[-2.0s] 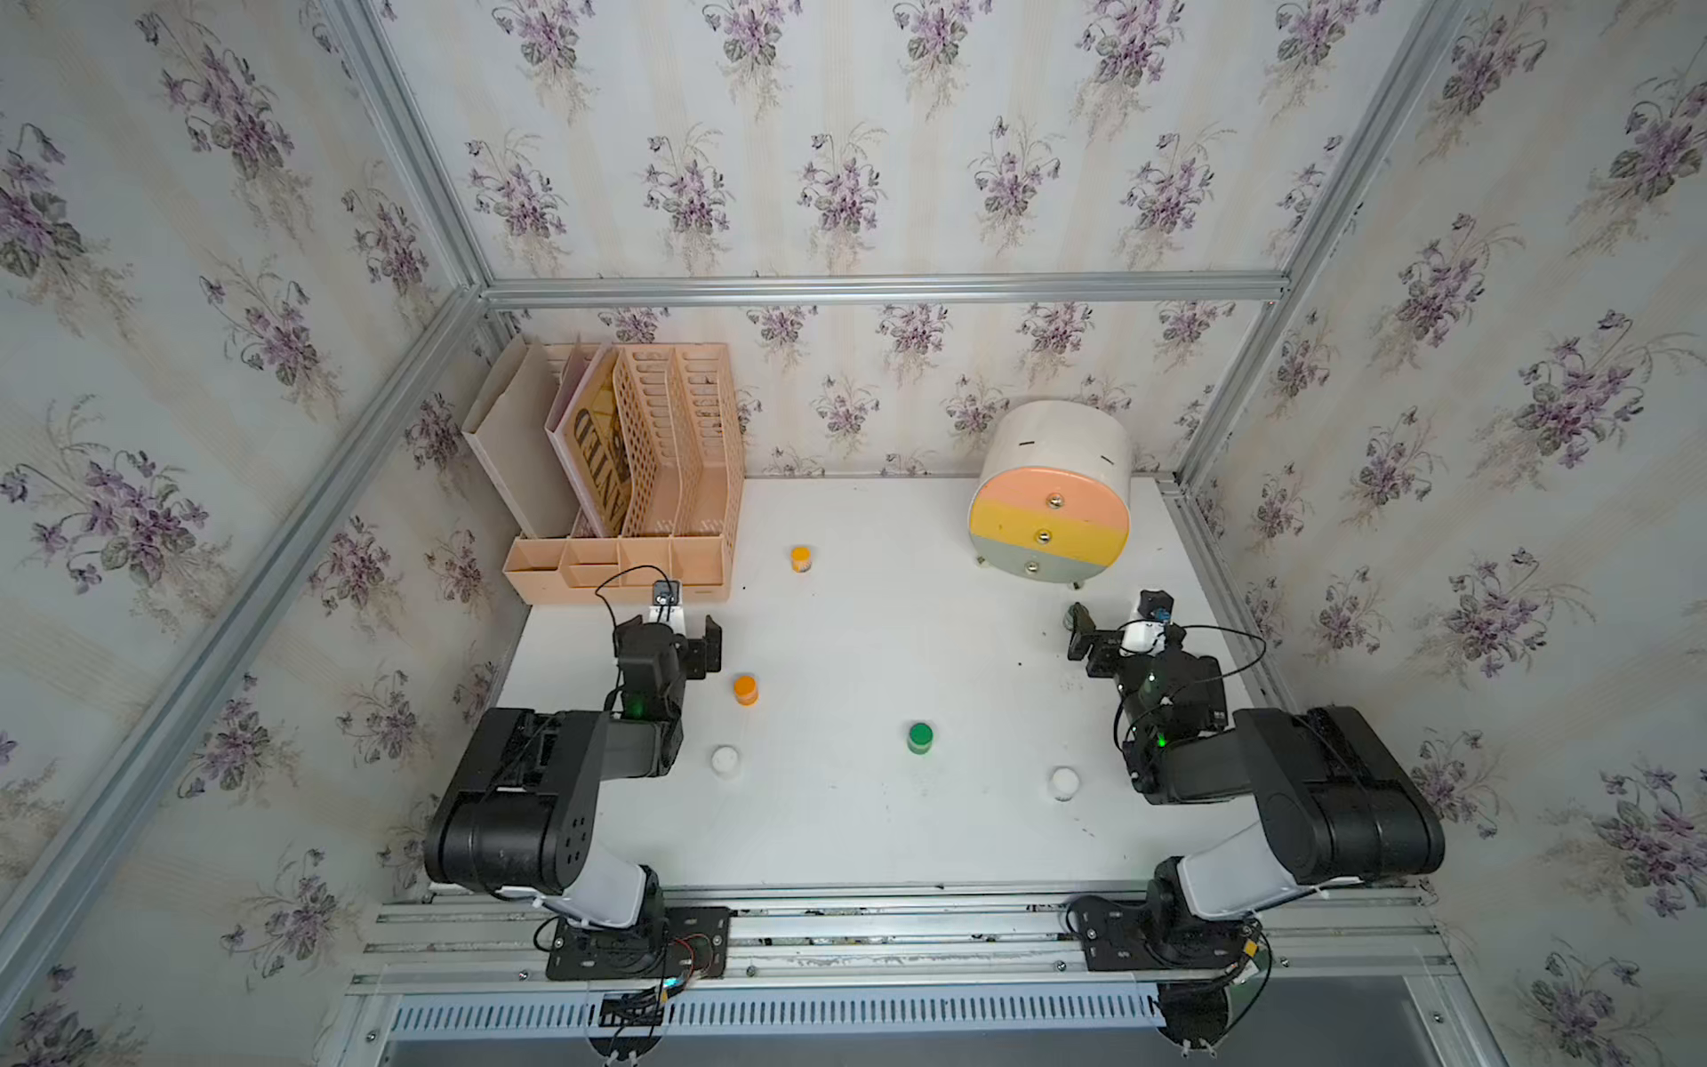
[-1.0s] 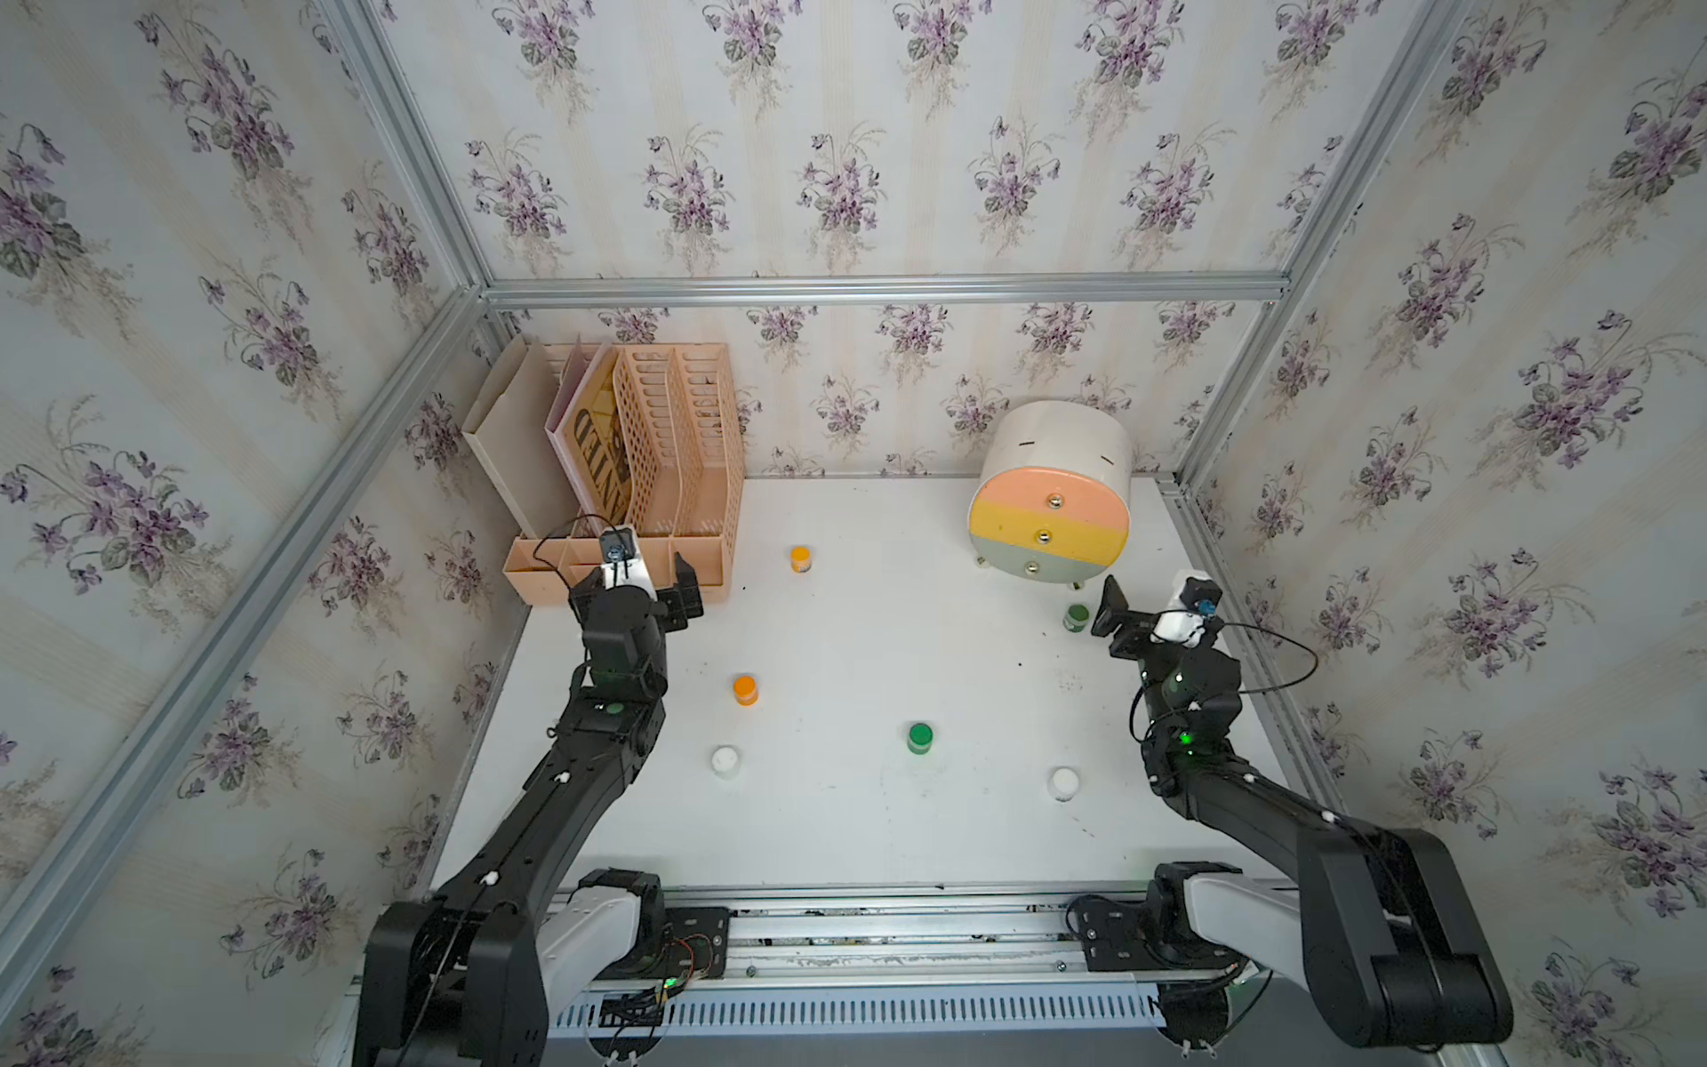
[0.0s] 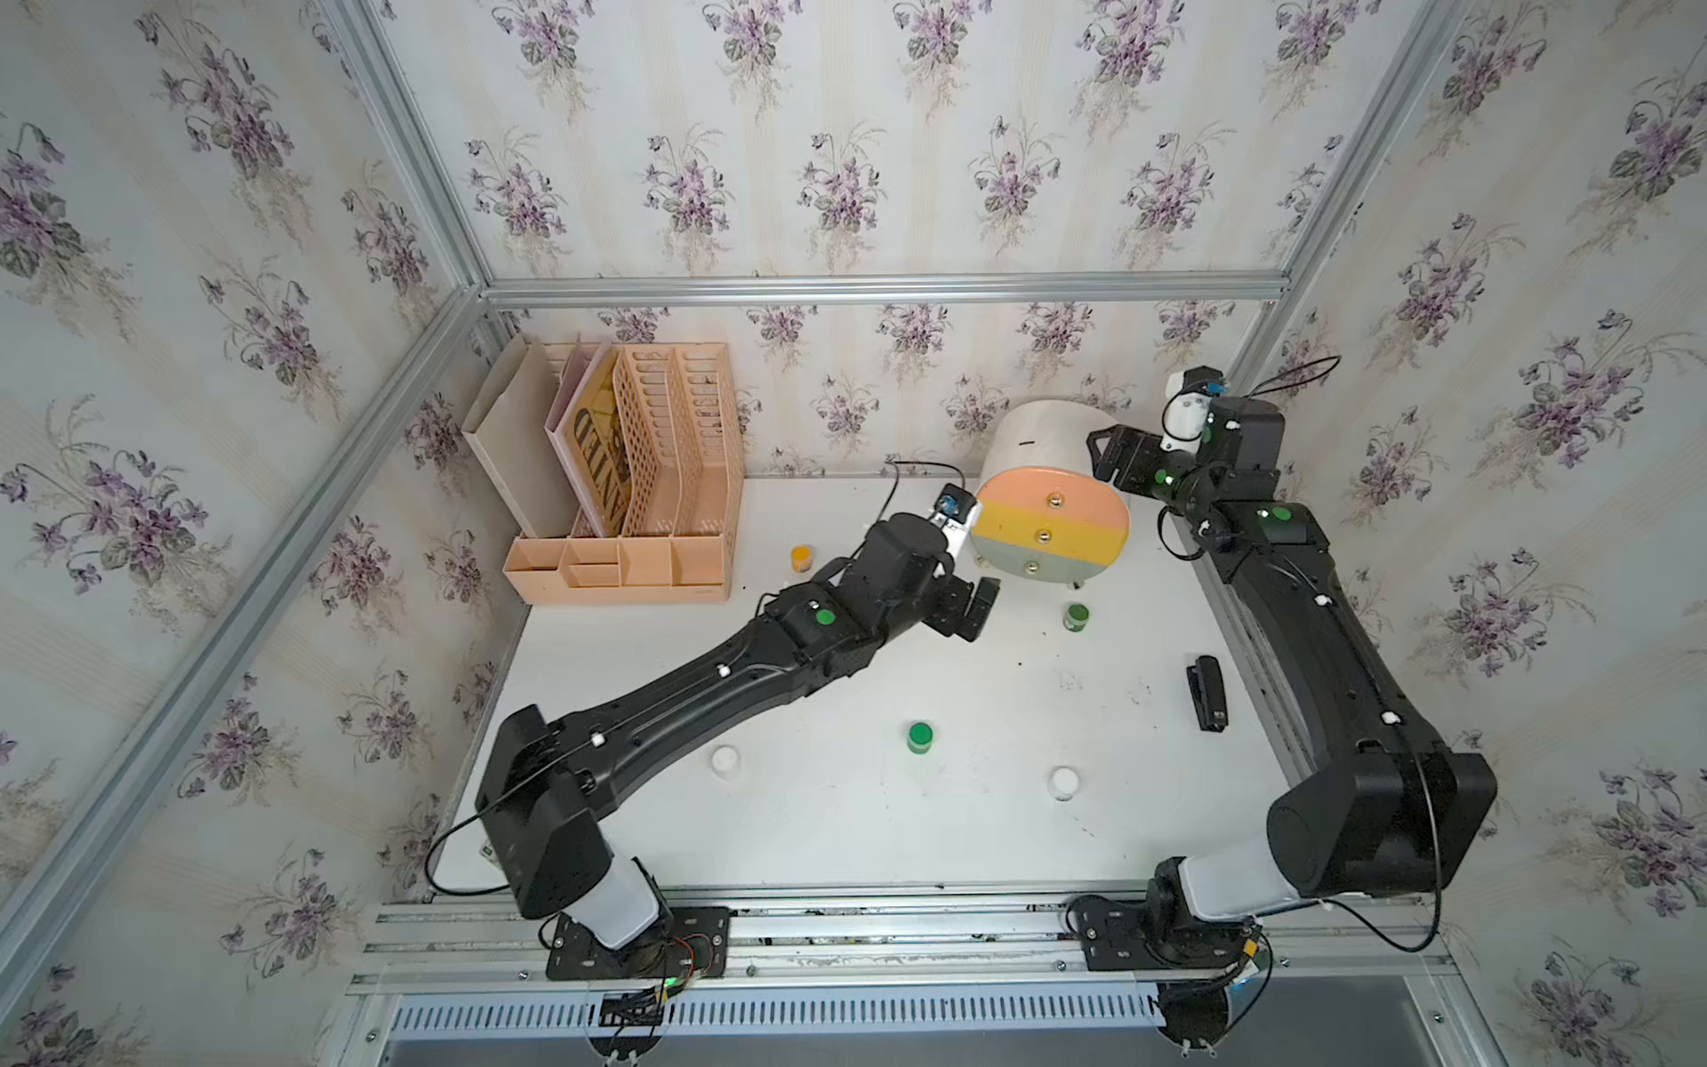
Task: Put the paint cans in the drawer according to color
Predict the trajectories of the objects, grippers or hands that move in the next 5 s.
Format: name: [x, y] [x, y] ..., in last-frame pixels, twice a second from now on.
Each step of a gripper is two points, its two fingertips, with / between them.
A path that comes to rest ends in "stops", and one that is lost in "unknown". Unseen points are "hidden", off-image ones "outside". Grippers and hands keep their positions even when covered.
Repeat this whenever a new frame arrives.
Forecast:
robot's left gripper: [928, 547]/[993, 582] [1010, 538]/[1070, 568] [1034, 519]/[1084, 541] [1037, 500]/[1063, 510] [1048, 496]/[1070, 504] [1047, 500]/[1067, 506] [1048, 501]/[1063, 506] [1049, 495]/[1067, 500] [1045, 497]/[1059, 502] [1031, 508]/[1044, 513] [1016, 526]/[1028, 532]
robot's right gripper: [1091, 437]/[1143, 451] [1079, 411]/[1124, 423] [1072, 409]/[1115, 416] [1068, 413]/[1105, 418] [1066, 416]/[1100, 420] [1064, 420]/[1095, 424] stops

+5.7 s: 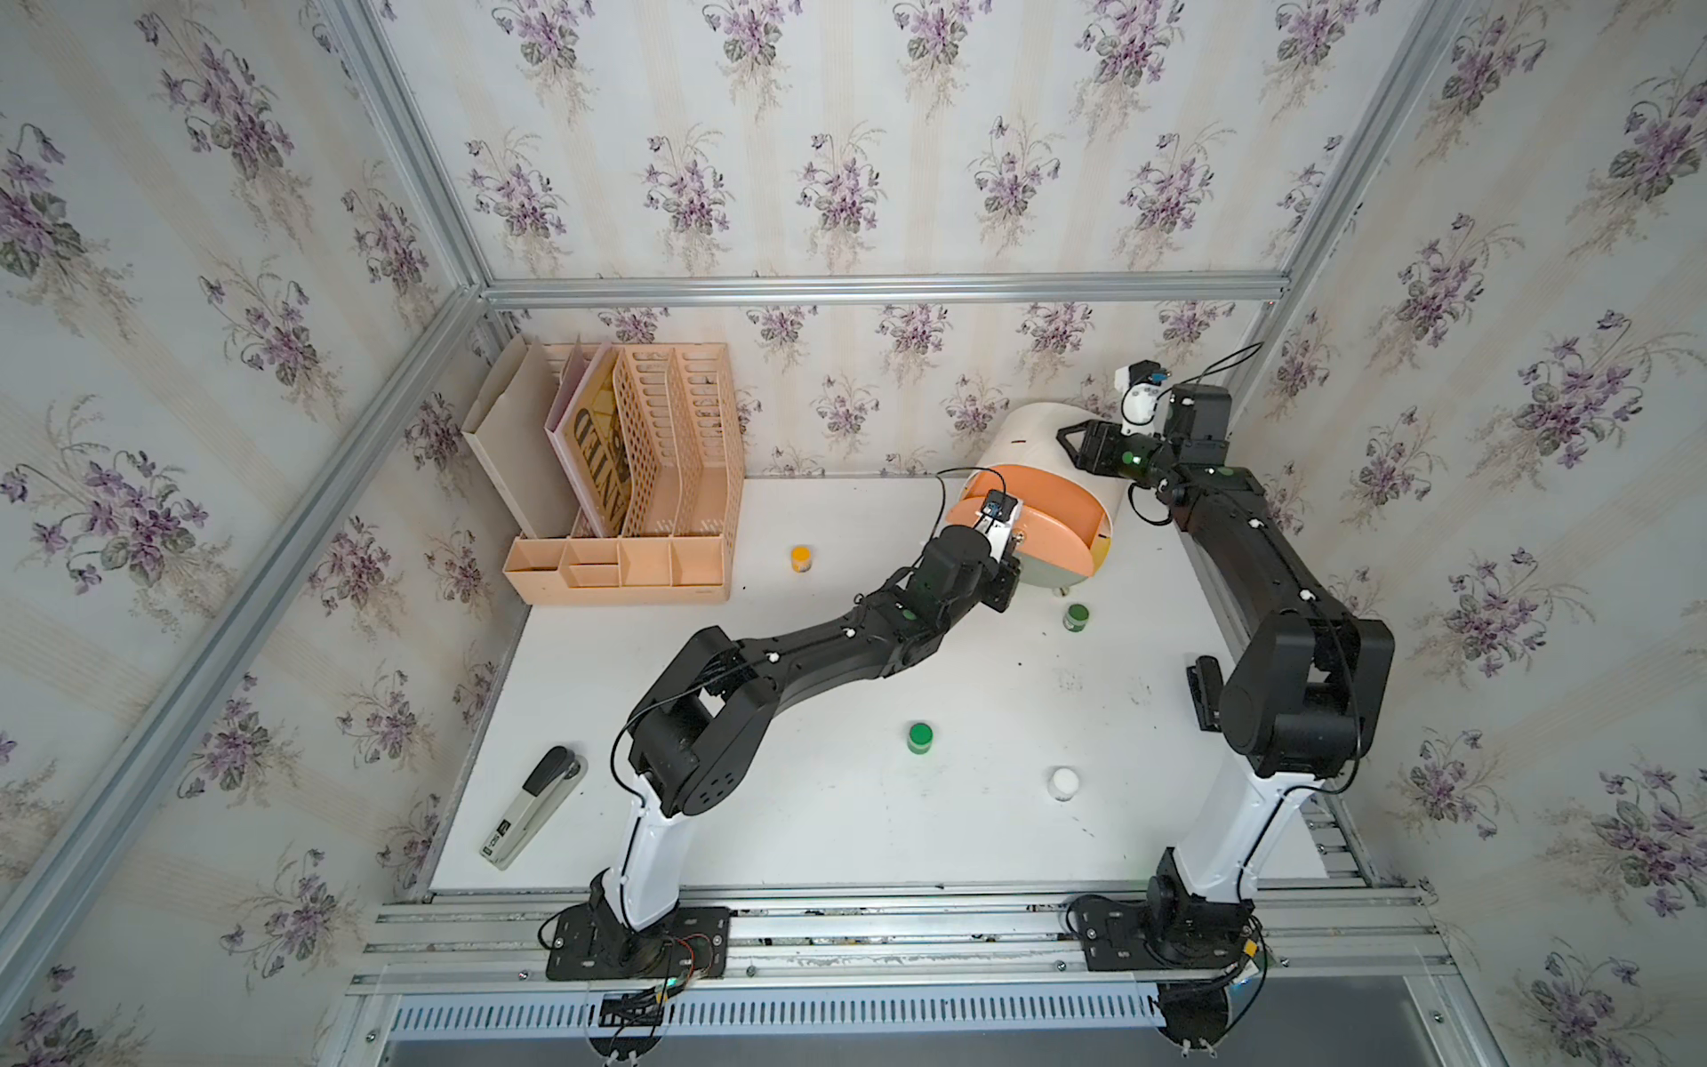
robot's left gripper: [1008, 542]/[1014, 545] [1009, 533]/[1030, 543] [1017, 530]/[1028, 536] [1004, 539]/[1015, 544] [1001, 546]/[1012, 551] [1005, 534]/[1027, 544] [1003, 536]/[1015, 541] [994, 541]/[1005, 547] [985, 530]/[1012, 544] [931, 536]/[987, 568] [827, 574]/[892, 598]
robot's right gripper: [1060, 433]/[1087, 437] [1060, 434]/[1087, 438] [1060, 434]/[1087, 438] [1060, 436]/[1086, 440] [1060, 436]/[1086, 440] [1060, 436]/[1087, 440] [1061, 437]/[1087, 441] [1061, 438]/[1087, 441] [1066, 436]/[1094, 438] [1099, 480]/[1134, 486] [1089, 650]/[1122, 661]

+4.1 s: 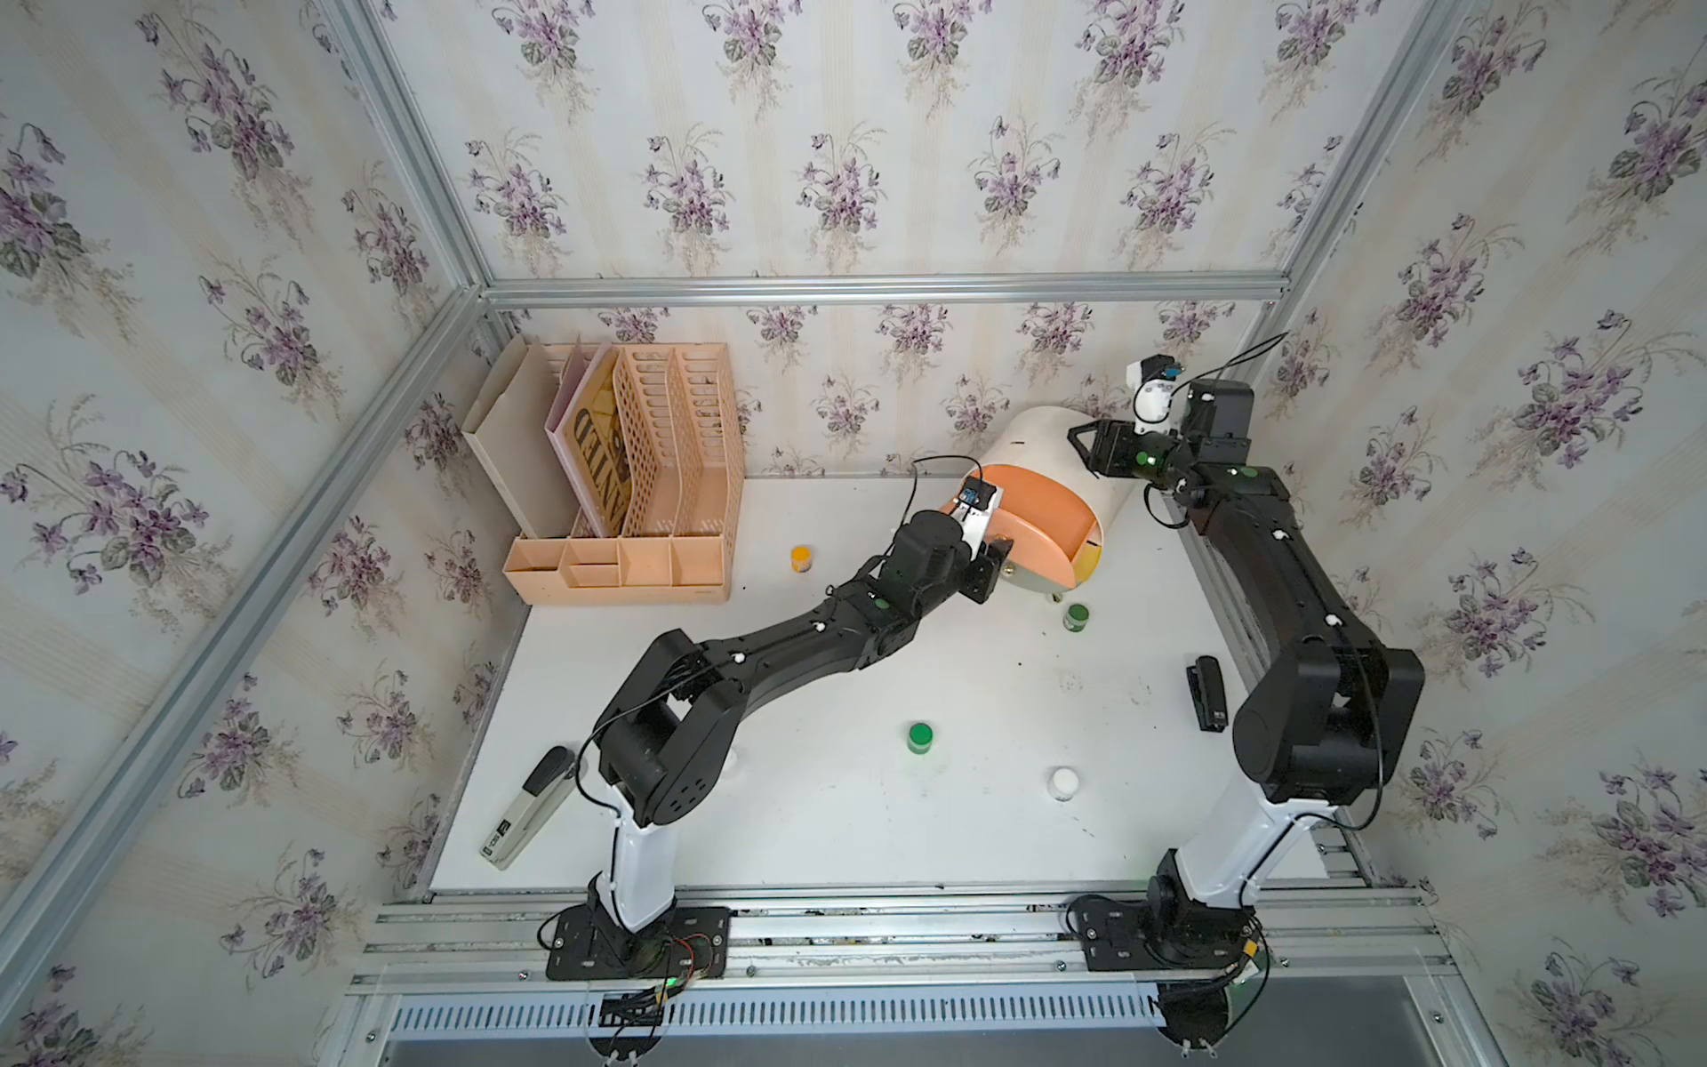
robot's left gripper: [981, 528]/[1010, 544] [912, 541]/[974, 577] [810, 585]/[876, 607] [785, 625]/[851, 645] [781, 641]/[846, 663] [780, 644]/[845, 666] [775, 645]/[840, 666] [771, 641]/[837, 662] [765, 636]/[832, 658] stops
robot's right gripper: [1071, 433]/[1101, 435] [1104, 505]/[1139, 513] [1082, 678]/[1115, 690] [1061, 758]/[1094, 771] [1048, 769]/[1077, 780] [1045, 779]/[1082, 791] [1045, 777]/[1073, 786] [1044, 744]/[1066, 750] [1059, 617]/[1083, 621] [1068, 523]/[1093, 528] [1055, 511]/[1078, 516]

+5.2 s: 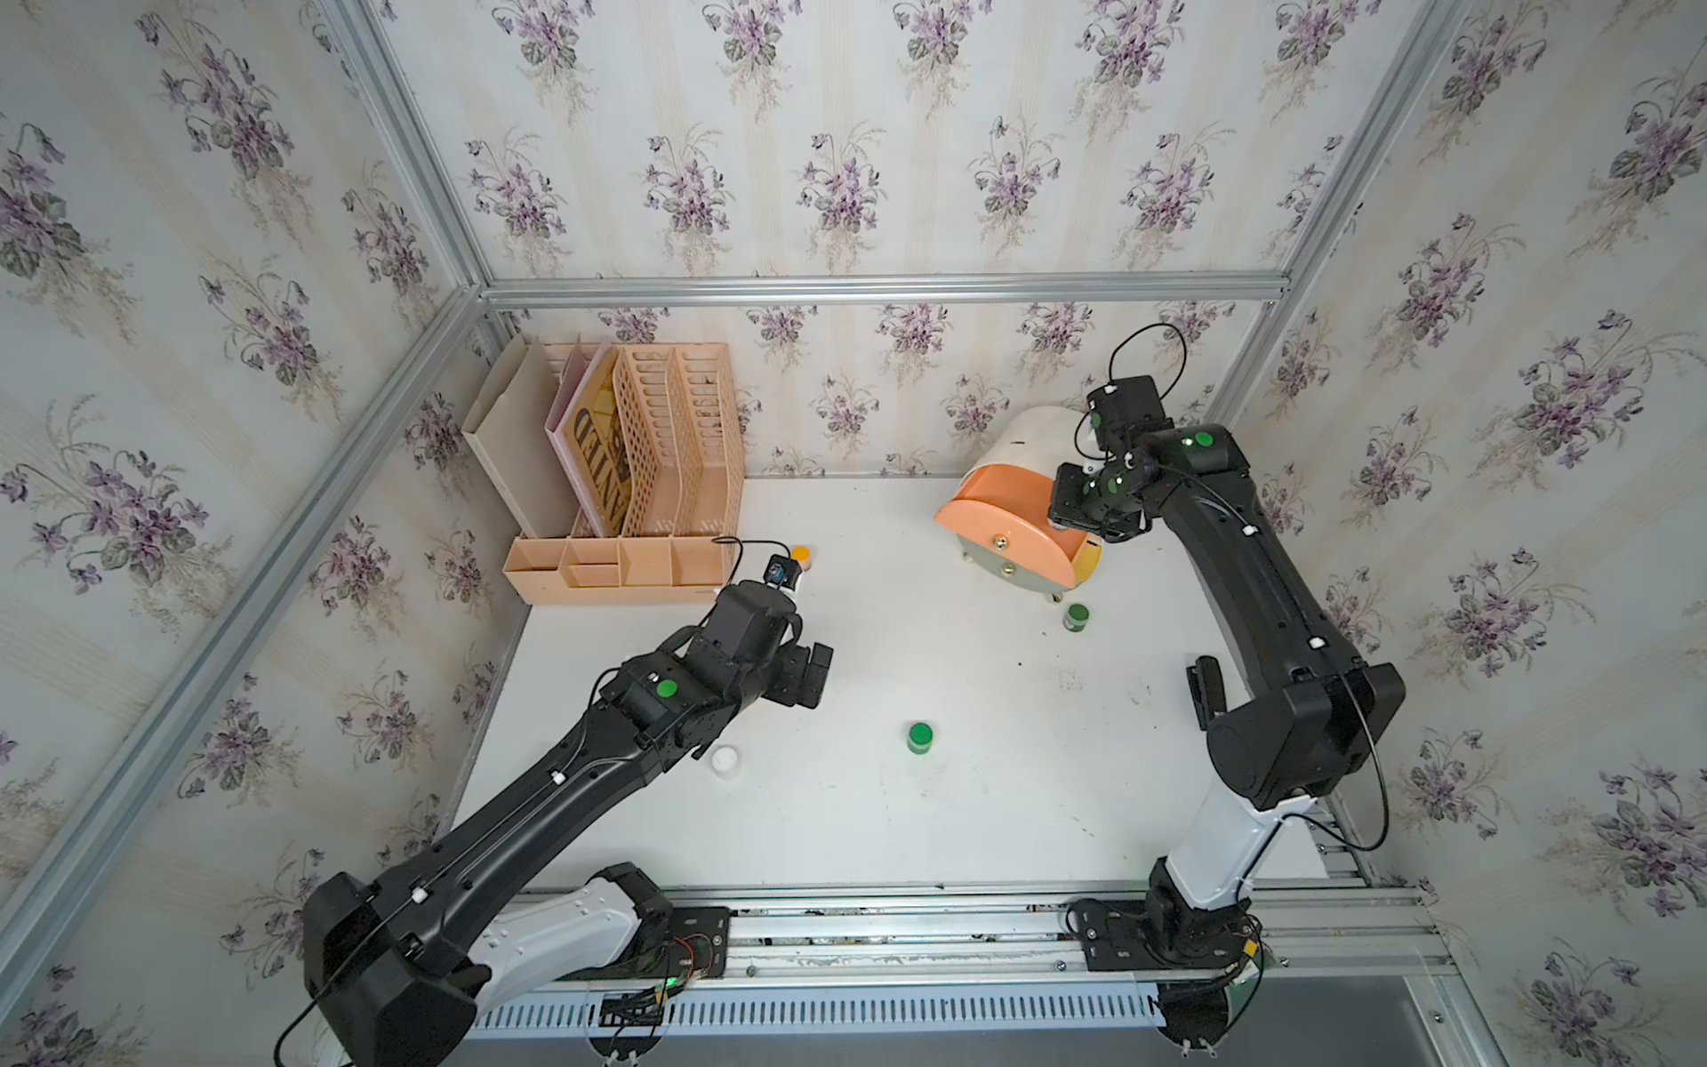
robot's left gripper: [755, 633]/[824, 655] [755, 630]/[824, 652] [746, 635]/[816, 656] [731, 650]/[803, 668] [682, 741]/[757, 747] [703, 771]/[748, 766] [714, 772]/[746, 768] [713, 768]/[744, 763] [719, 762]/[740, 758] [751, 633]/[776, 633] [864, 519]/[888, 522]
robot's right gripper: [1053, 513]/[1075, 518] [1051, 520]/[1072, 526] [1047, 518]/[1073, 525] [1057, 495]/[1088, 504] [1058, 503]/[1091, 510] [1052, 548]/[1083, 554] [1052, 543]/[1083, 549] [1052, 542]/[1083, 548] [1052, 542]/[1084, 549] [1063, 575]/[1094, 580] [1087, 595]/[1117, 602]

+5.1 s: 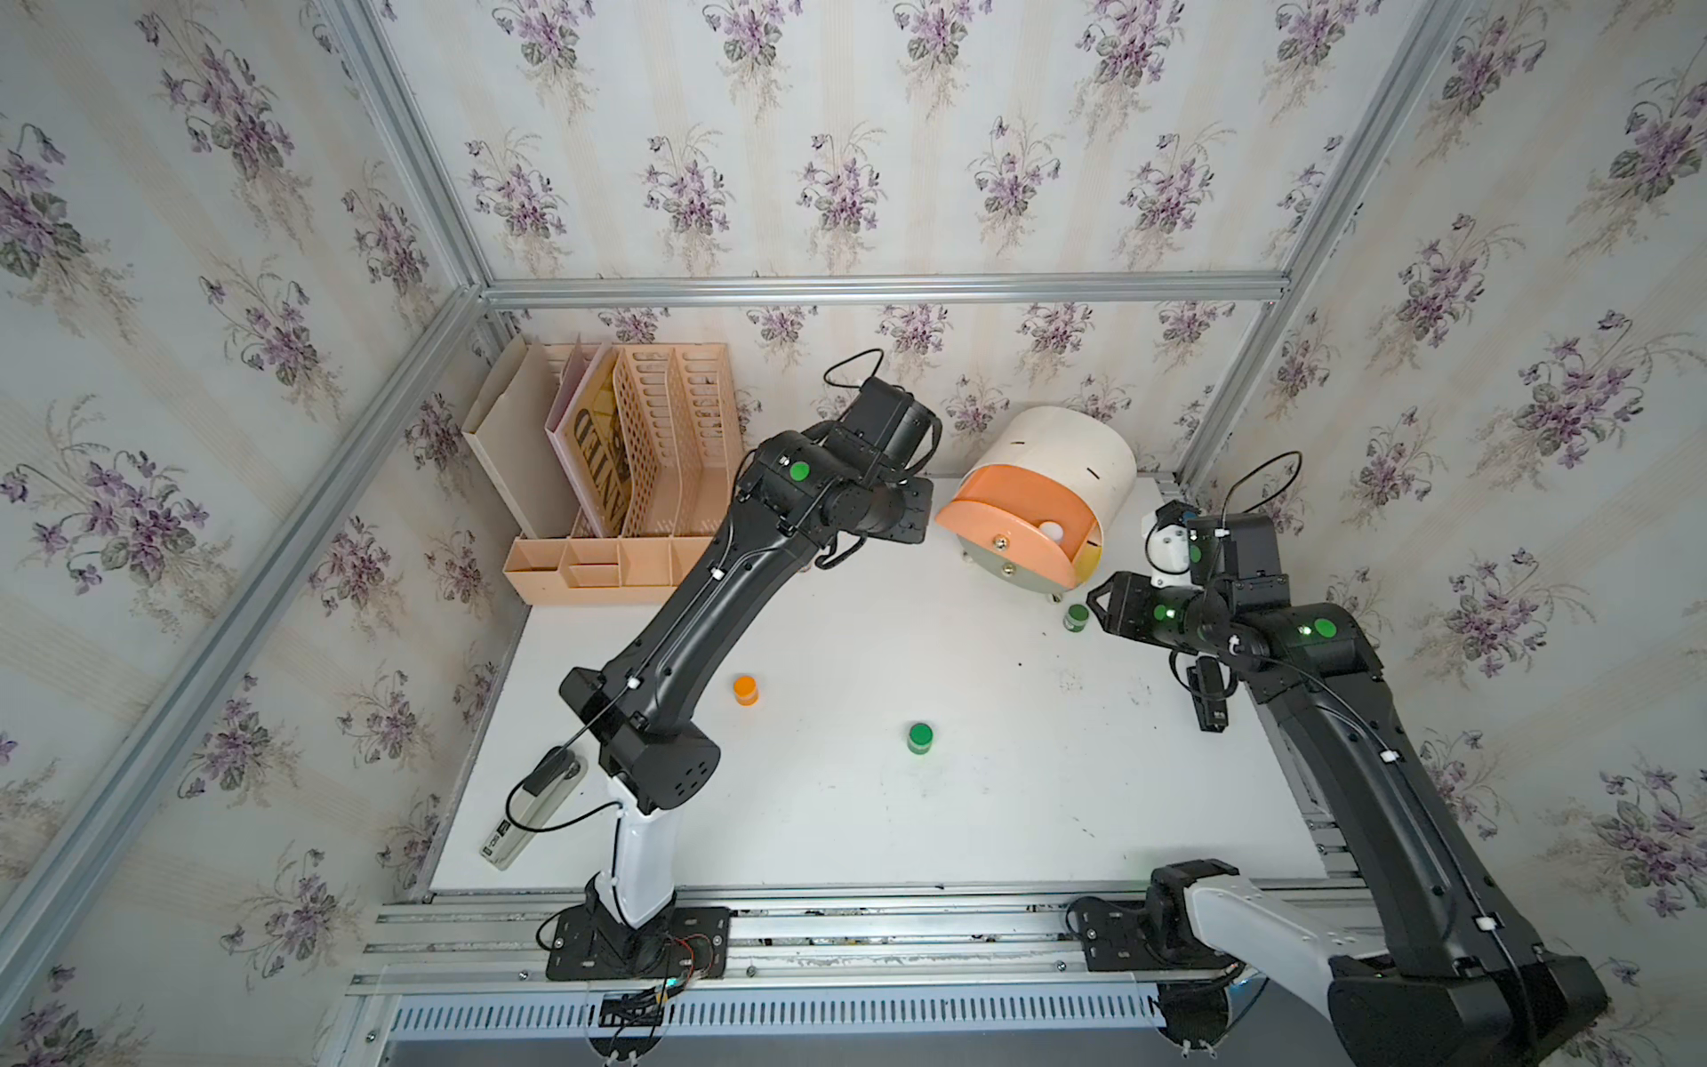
robot's left gripper: [892, 509]/[915, 512] [971, 481]/[992, 488] [983, 466]/[1004, 474] [977, 467]/[998, 475] [976, 471]/[996, 479] [971, 475]/[999, 486] [968, 455]/[1003, 470] [943, 480]/[987, 502] [941, 534]/[991, 562] [938, 551]/[990, 583] [955, 548]/[1008, 582]
robot's right gripper: [1089, 598]/[1119, 605] [1086, 596]/[1113, 603] [1088, 586]/[1114, 593] [1086, 576]/[1112, 584] [1088, 575]/[1115, 583] [1088, 584]/[1114, 592] [1088, 578]/[1114, 587] [1102, 497]/[1127, 506] [1082, 422]/[1120, 438] [1073, 392]/[1114, 406] [1061, 403]/[1099, 413]

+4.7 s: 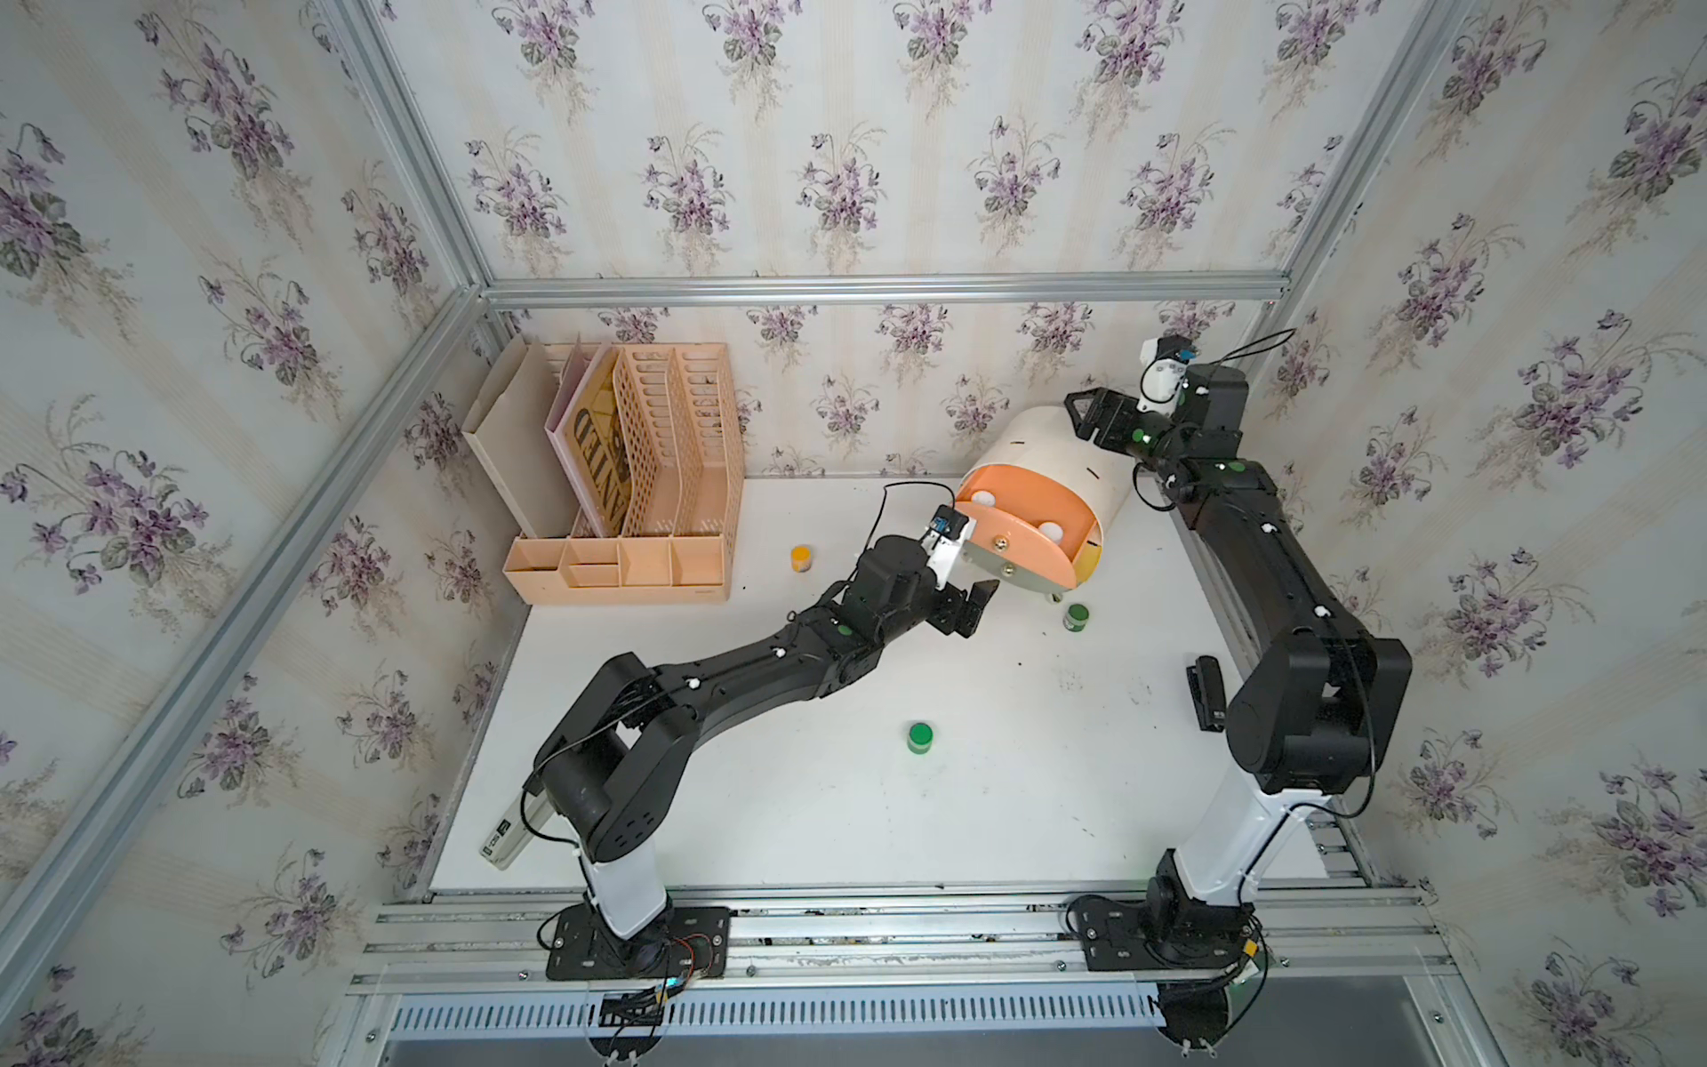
robot's left gripper: [943, 551]/[995, 583] [960, 546]/[1010, 575] [981, 537]/[1012, 552] [1002, 519]/[1025, 529] [1021, 507]/[1047, 518] [1001, 532]/[1037, 547] [998, 526]/[1030, 537] [1002, 528]/[1027, 537] [1009, 533]/[1024, 538] [998, 545]/[1011, 550] [985, 555]/[998, 560]

